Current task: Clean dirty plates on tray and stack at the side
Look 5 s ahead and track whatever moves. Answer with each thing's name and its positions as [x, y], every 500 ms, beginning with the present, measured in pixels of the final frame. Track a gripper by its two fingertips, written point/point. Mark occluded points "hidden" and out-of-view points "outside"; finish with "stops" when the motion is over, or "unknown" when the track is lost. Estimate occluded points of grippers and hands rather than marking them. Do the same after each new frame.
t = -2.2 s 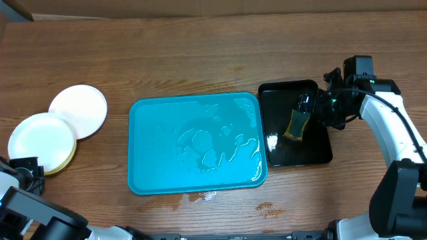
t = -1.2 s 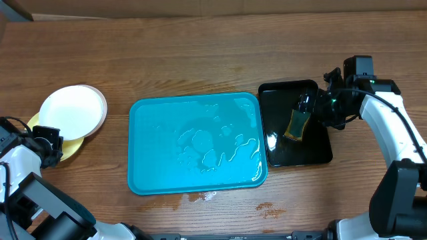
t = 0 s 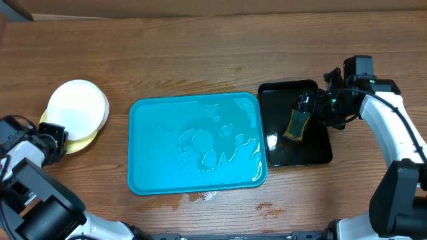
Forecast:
white plate: [76, 110] [91, 89] [103, 74] [104, 77] [104, 80] [104, 83] [94, 94] [85, 105] [79, 112] stops
yellow plate: [69, 126] [79, 113] [79, 113] [79, 113] [79, 113] [79, 113] hidden hidden hidden hidden hidden
robot's left gripper: [66, 136]/[66, 132] [77, 119]/[80, 110] [66, 107]/[66, 106] [99, 73]/[99, 73] [98, 93]/[98, 93] [96, 107]/[96, 107] [81, 125]/[81, 125] [52, 114]/[73, 87] [61, 109]/[81, 81] stops
robot's right gripper: [293, 108]/[319, 119] [293, 108]/[319, 119] [293, 108]/[319, 119] [293, 108]/[319, 119] [293, 108]/[319, 119] [293, 108]/[319, 119] [293, 108]/[319, 119] [293, 108]/[319, 119] [293, 108]/[319, 119] [293, 108]/[319, 119] [297, 101]/[324, 111]

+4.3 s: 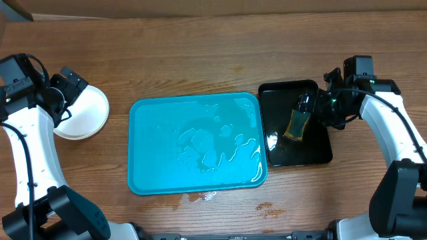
robot's left gripper: [62, 108]/[81, 81] [62, 108]/[81, 81] [62, 108]/[81, 81] [62, 108]/[81, 81] [62, 108]/[82, 81] [62, 108]/[82, 81] [62, 108]/[82, 81] [62, 108]/[82, 81] [62, 108]/[82, 81] [66, 106]/[86, 79] [83, 80]/[113, 58]
robot's right gripper: [293, 108]/[319, 119] [293, 107]/[319, 118] [307, 94]/[336, 101] [328, 109]/[366, 111] [339, 125]/[388, 116] [319, 134]/[363, 123] [304, 139]/[340, 131] stops

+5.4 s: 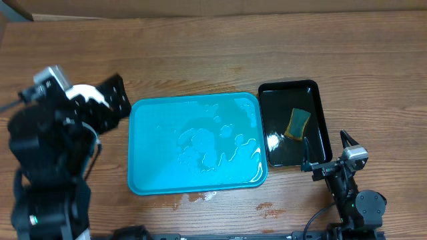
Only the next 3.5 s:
robot's left gripper: [85, 99]/[119, 81] [112, 154]/[140, 138] [87, 131]/[121, 129] [103, 144]/[131, 133] [104, 145]/[140, 139] stops

